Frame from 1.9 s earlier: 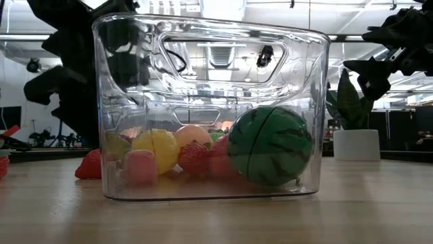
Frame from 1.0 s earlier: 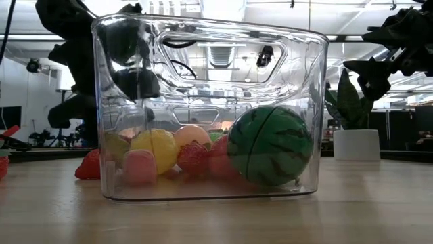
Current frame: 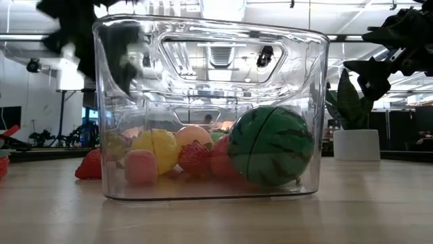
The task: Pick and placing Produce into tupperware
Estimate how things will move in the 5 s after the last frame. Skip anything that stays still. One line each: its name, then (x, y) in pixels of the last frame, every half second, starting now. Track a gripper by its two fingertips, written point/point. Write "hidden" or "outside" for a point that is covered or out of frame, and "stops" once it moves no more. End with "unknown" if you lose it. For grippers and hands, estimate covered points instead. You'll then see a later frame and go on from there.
robot's left gripper: (127, 111)/(124, 111) (185, 63)/(180, 56) (136, 72)/(126, 53) (97, 115)/(85, 111) (101, 147)/(94, 149) (105, 166)/(98, 170) (108, 168)/(104, 172) (103, 137)/(97, 137) (101, 102)/(91, 97) (93, 156)/(82, 157) (102, 152)/(92, 153)

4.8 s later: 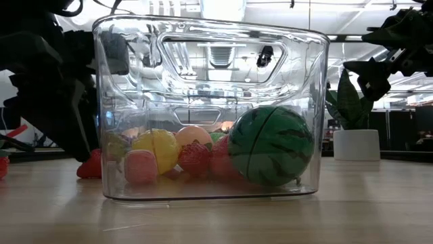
red strawberry with leafy top: (97, 163) (100, 163) (103, 162) (106, 154) (110, 144) (135, 130) (192, 110) (173, 163) (167, 163) stops
robot's left gripper: (101, 152)/(91, 153) (106, 148)/(97, 149) (107, 149)/(94, 153) (116, 161)/(97, 170) (116, 162)/(104, 168) (131, 75)/(123, 73) (196, 49)/(186, 39) (84, 68)/(89, 65) outside outside outside

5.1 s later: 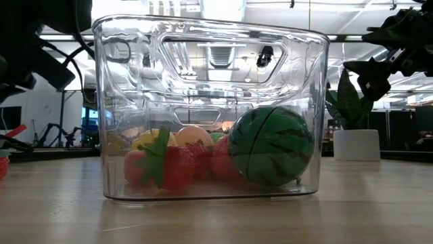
red bell pepper: hidden hidden hidden hidden hidden hidden hidden hidden hidden (114, 41) (153, 44)
robot's left gripper: outside outside outside (88, 75)/(83, 67) (88, 57)/(84, 44) outside outside outside outside (20, 124)/(15, 118) (182, 45)/(183, 17)

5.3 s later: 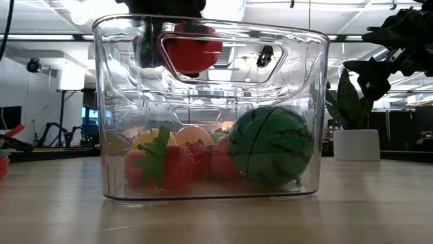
red strawberry with leafy top: (166, 163) (157, 164) (147, 164) (143, 165) stops
red bell pepper: (191, 47) (193, 88) (194, 129) (194, 145) stops
red strawberry with green cap: (1, 165) (1, 165) (1, 165) (1, 165) (1, 165) (1, 165) (33, 103) (75, 61) (158, 96) (225, 125) (225, 125)
robot's left gripper: (194, 71)/(202, 42) (173, 68)/(182, 26) (27, 96)/(31, 84) (3, 139)/outside outside outside (23, 136)/(11, 134) (101, 51)/(95, 38) (203, 62)/(205, 40) (58, 66)/(66, 48) outside

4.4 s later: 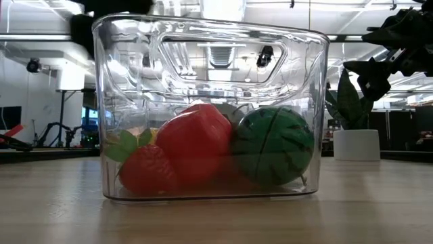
small red fruit: hidden hidden hidden hidden hidden hidden (68, 83) (169, 66) hidden hidden hidden
robot's left gripper: (117, 66)/(123, 38) outside outside outside outside outside (111, 51)/(108, 39) (188, 78)/(195, 60) (162, 17)/outside (136, 16)/outside (97, 19)/outside

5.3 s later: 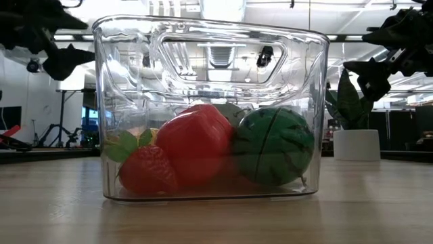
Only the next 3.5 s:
robot's left gripper: (100, 59)/(91, 35) (102, 97)/(95, 79) (102, 107)/(96, 91) (101, 111)/(95, 95) stops

